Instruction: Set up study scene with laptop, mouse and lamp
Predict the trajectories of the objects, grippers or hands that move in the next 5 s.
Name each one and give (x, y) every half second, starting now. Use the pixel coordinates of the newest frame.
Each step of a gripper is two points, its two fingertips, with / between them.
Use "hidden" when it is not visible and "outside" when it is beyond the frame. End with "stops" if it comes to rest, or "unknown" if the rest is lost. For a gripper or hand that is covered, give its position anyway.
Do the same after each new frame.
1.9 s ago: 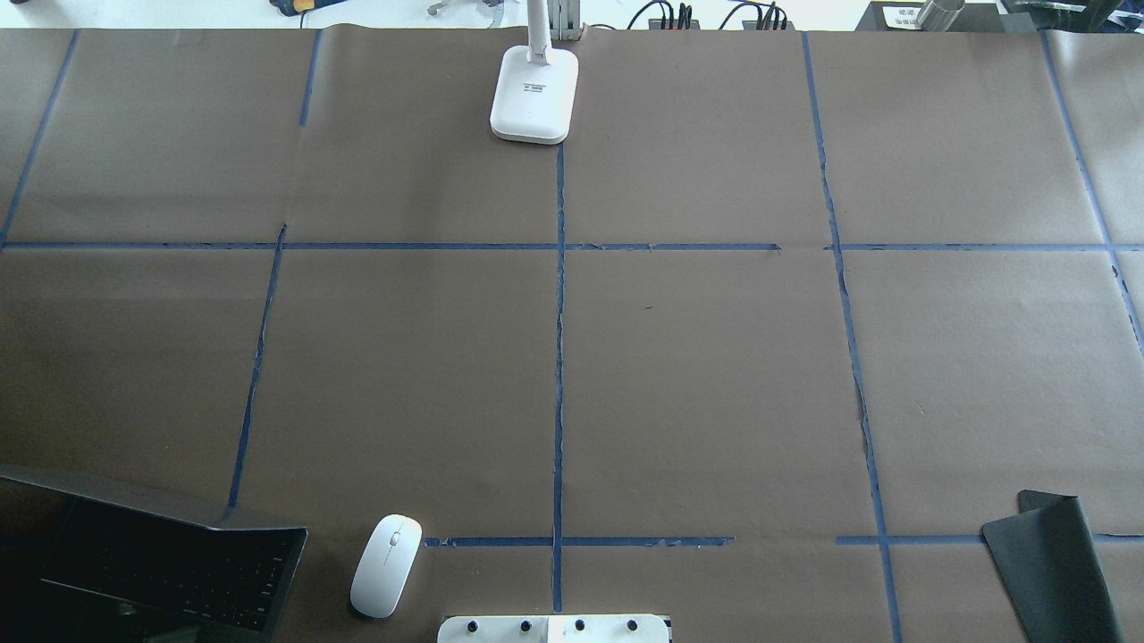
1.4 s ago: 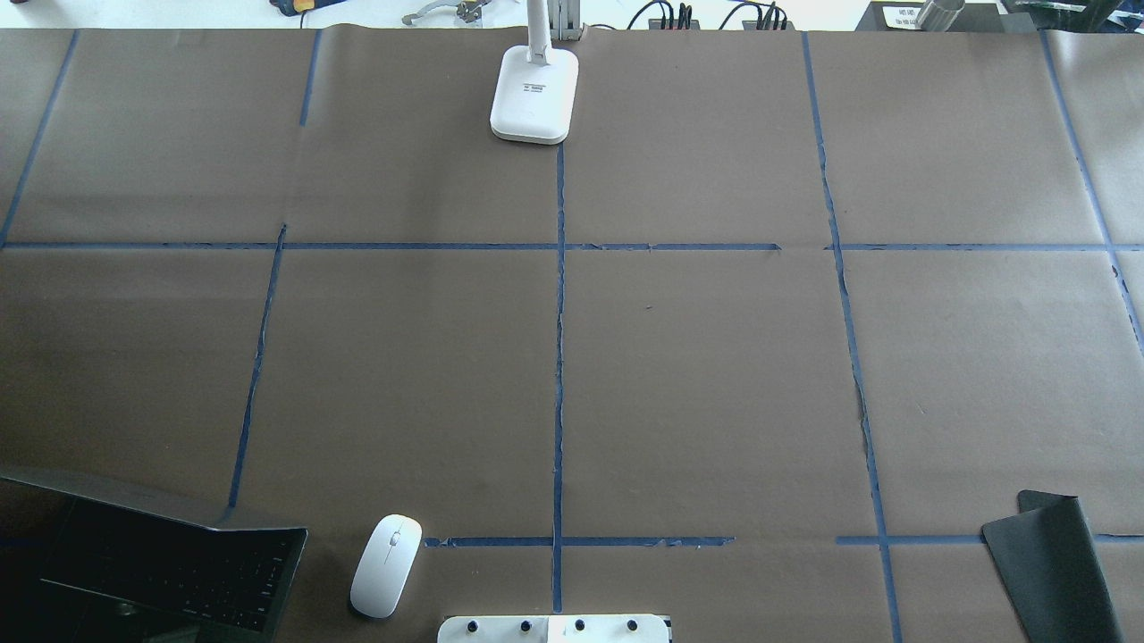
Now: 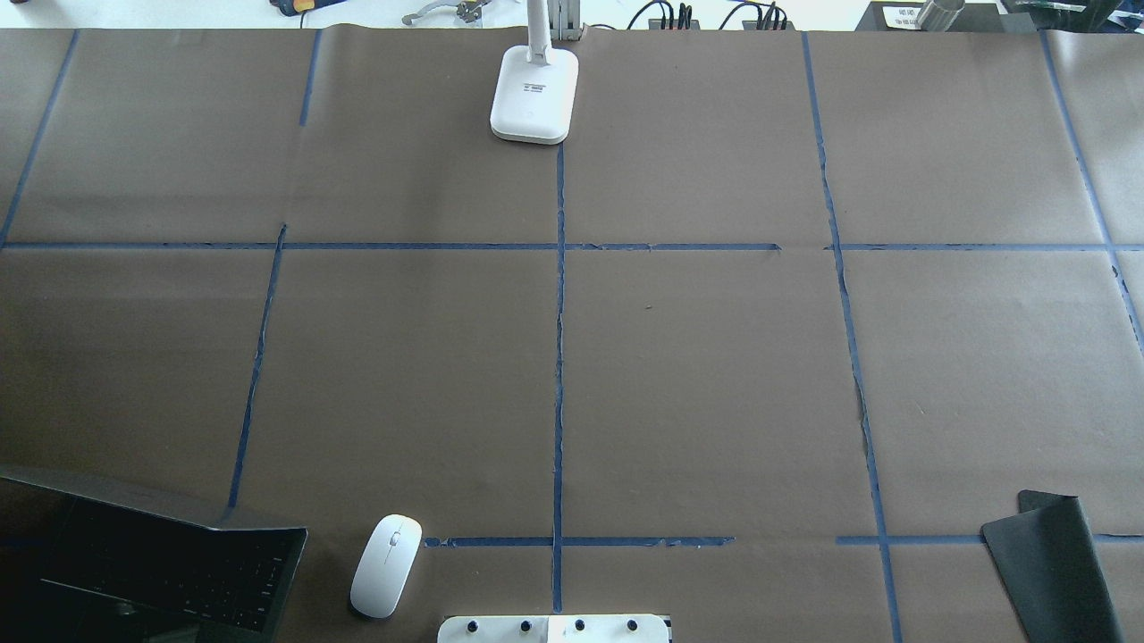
robot's left gripper: outside outside outside outside outside outside outside/(21, 375) (4, 502)/(60, 411) (15, 530)/(69, 439) (42, 551)/(95, 461) (55, 531)/(93, 466)

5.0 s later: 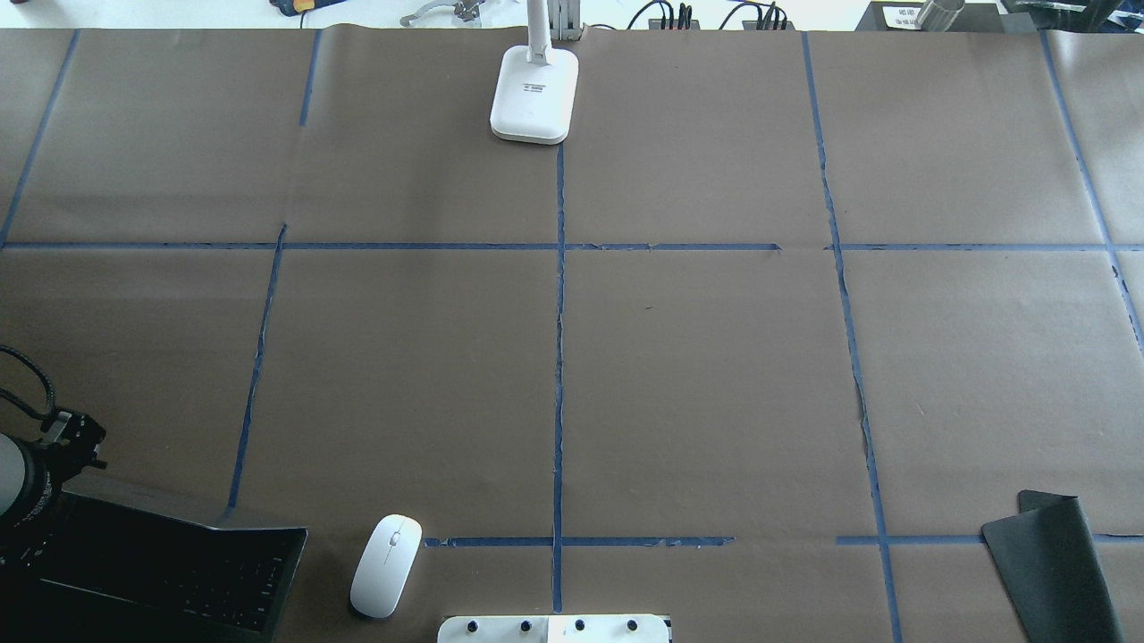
grey laptop: (136, 568) (124, 547) (111, 526) (149, 373) (221, 274) (344, 232) (450, 237) (509, 244) (520, 245) stops
robot's left gripper: (53, 535)/(93, 465) (70, 494)/(79, 479) (17, 414)/(19, 409) (49, 265)/(51, 260) (171, 167)/(173, 163) (294, 123)/(295, 118) (423, 141)/(423, 137) (493, 151)/(493, 147) (513, 158)/(513, 154) (516, 174)/(516, 132) (487, 192)/(499, 116)

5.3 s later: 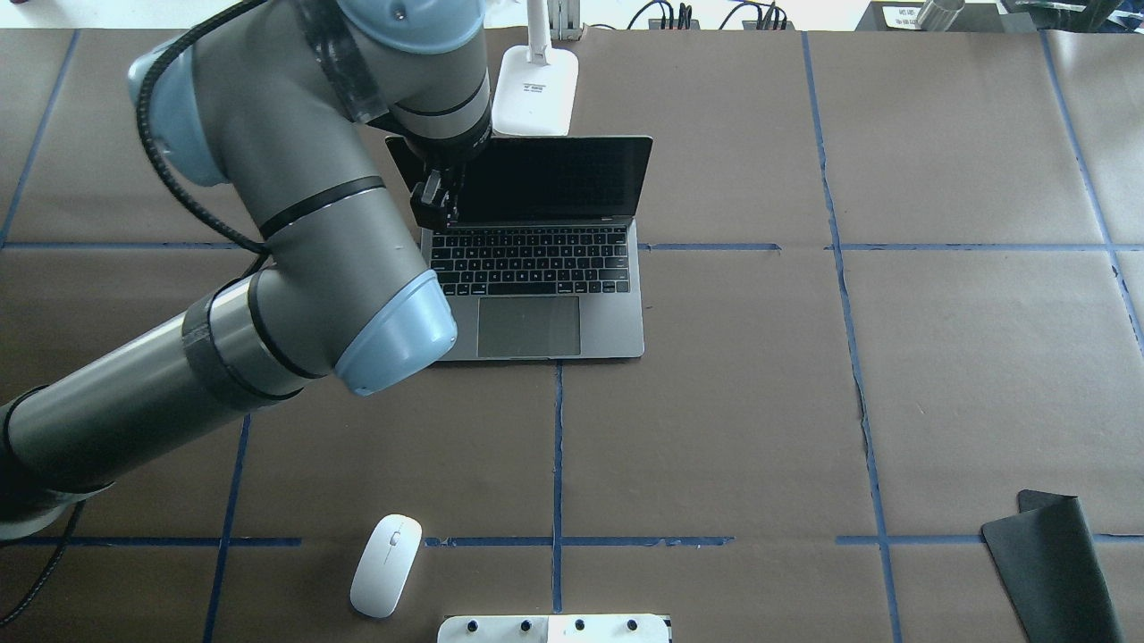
black mouse pad: (1053, 573) (1053, 573) (1053, 573) (1053, 573) (1053, 573) (1053, 573) (1053, 573) (1052, 573) (1046, 569) (1040, 565) (961, 524)
robot's left gripper: (440, 216)/(467, 140) (354, 263)/(408, 192) (338, 310)/(406, 246) (322, 377)/(404, 330) (331, 406)/(417, 366) (332, 409)/(417, 369) (333, 409)/(419, 371) (326, 413)/(412, 377) stops
robot's right gripper: outside outside (1134, 335)/outside (1073, 420)/outside (1025, 478)/(1095, 490) (1033, 522)/(1107, 531) (1051, 543)/(1128, 551) (1063, 553)/(1137, 560) (1081, 557)/(1102, 559) (1079, 552)/(1080, 552) (991, 502)/(992, 502)

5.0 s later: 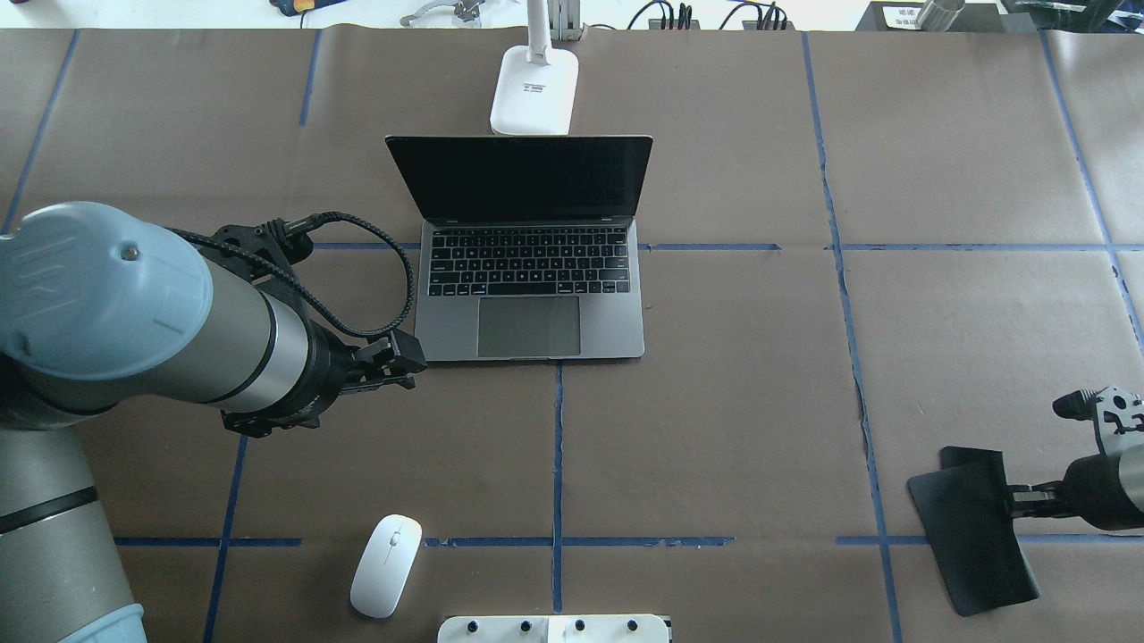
black mouse pad: (972, 532) (866, 460) (785, 394) (725, 342) (700, 320) stops
robot's left gripper: (318, 414)/(405, 379) (313, 416)/(399, 380) (312, 415)/(398, 379) (311, 414)/(398, 378) (312, 415)/(398, 379) (304, 425)/(391, 393) (299, 462)/(387, 447) (305, 520)/(388, 518) (337, 543)/(413, 547) (350, 546)/(423, 551) (347, 551)/(420, 557)
robot's right gripper: (1001, 508)/(1002, 508) (893, 437)/(894, 437) (813, 376)/(814, 377) (747, 318)/(748, 318) (726, 303)/(728, 303) (723, 283)/(753, 288) (750, 243)/(809, 257) (820, 233)/(891, 234) (939, 213)/(1017, 200) (1035, 198)/(1114, 180) (1058, 207)/(1138, 191)

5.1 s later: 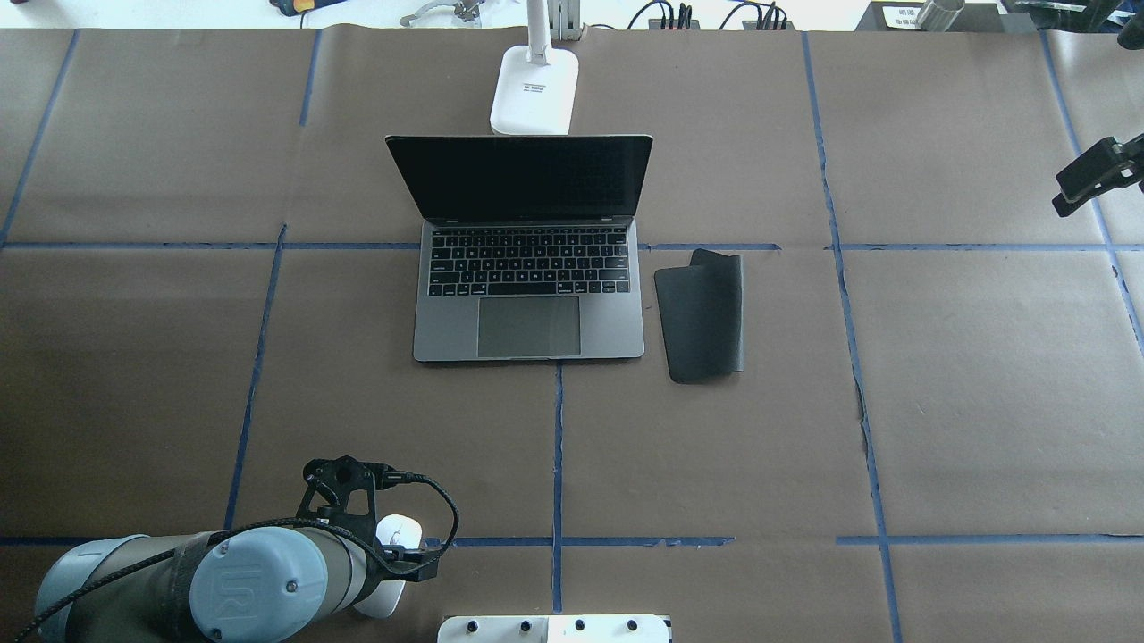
white computer mouse: (386, 566) (386, 566) (384, 566) (383, 562) (416, 523) (494, 454) (577, 397) (647, 357) (694, 338) (701, 331) (708, 323)
robot's left gripper: (347, 552)/(419, 557) (348, 552)/(420, 558) (356, 553)/(417, 557) (364, 554)/(412, 557) (377, 520)/(428, 522) (473, 441)/(524, 442) (551, 384)/(601, 382) (629, 348)/(678, 342) (669, 329)/(717, 322) (676, 318)/(720, 311) (686, 316)/(729, 307)
robot's right gripper: (1061, 209)/(1142, 192) (1068, 207)/outside (1071, 203)/outside (1079, 197)/outside (1116, 203)/outside outside outside outside outside outside outside

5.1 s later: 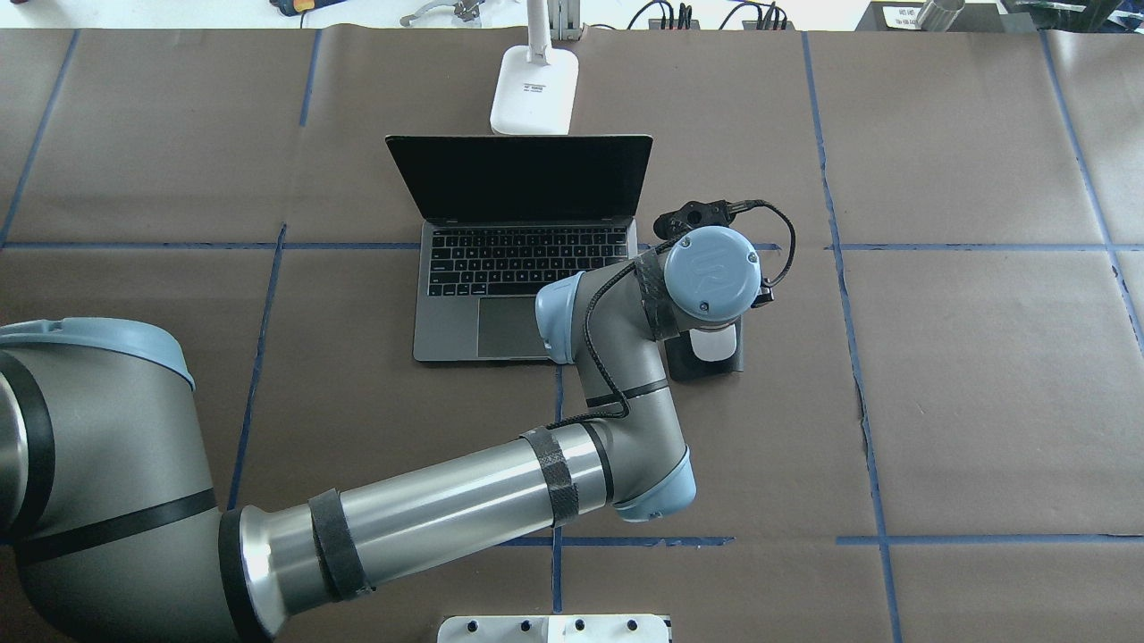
robot's left gripper: (687, 315)/(731, 306) (672, 305)/(737, 291) (648, 298)/(714, 282) (556, 322)/(626, 308) (412, 308)/(487, 304) (266, 289)/(343, 296) (83, 275)/(160, 293) outside outside outside outside

